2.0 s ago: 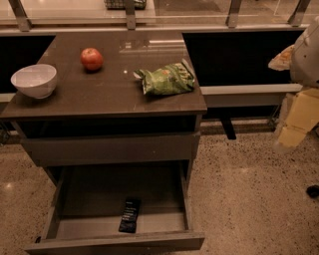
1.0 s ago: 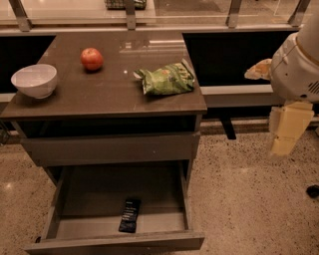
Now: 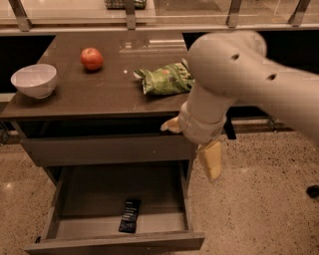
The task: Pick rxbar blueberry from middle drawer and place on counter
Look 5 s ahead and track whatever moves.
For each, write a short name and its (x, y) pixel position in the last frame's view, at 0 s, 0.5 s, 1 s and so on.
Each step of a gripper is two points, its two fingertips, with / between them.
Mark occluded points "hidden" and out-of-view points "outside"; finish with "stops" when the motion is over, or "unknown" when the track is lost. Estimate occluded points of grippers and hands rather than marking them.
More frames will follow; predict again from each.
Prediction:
robot gripper: (161, 129)/(212, 181) (159, 137)/(214, 187) (138, 158)/(198, 187) (118, 180)/(180, 187) (116, 184)/(175, 184) (114, 186)/(171, 182) (113, 183)/(165, 184) (108, 191)/(158, 191) (103, 199)/(152, 198) (103, 201)/(152, 200) (107, 207)/(154, 206)

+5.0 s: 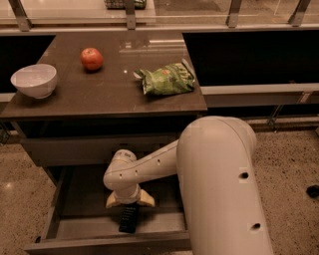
dark blue snack bar: (130, 216) (130, 216) (130, 216) (130, 216) (130, 216) (132, 215) (130, 216) (130, 201) (132, 189) (130, 173) (128, 156)
robot gripper: (107, 207)/(154, 206) (109, 211)/(153, 210) (113, 213)/(148, 214) (116, 214)/(146, 214) (119, 216)/(145, 215) (123, 215)/(142, 214) (121, 213)/(139, 213) (121, 202)/(137, 203) (122, 188)/(136, 188) (120, 173)/(136, 172) (118, 157)/(136, 155)

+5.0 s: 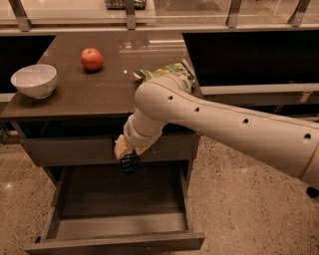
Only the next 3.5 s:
dark blue snack bar: (128, 156) (122, 141) (115, 126) (109, 106) (104, 88) (95, 75) (87, 70) (89, 80)
robot gripper: (118, 157)/(136, 155) (112, 143)/(131, 138) (105, 129)/(126, 122) (100, 111)/(120, 100) (95, 92)/(115, 83) (86, 79)/(107, 73) (77, 74)/(99, 69) (75, 74)/(99, 69)

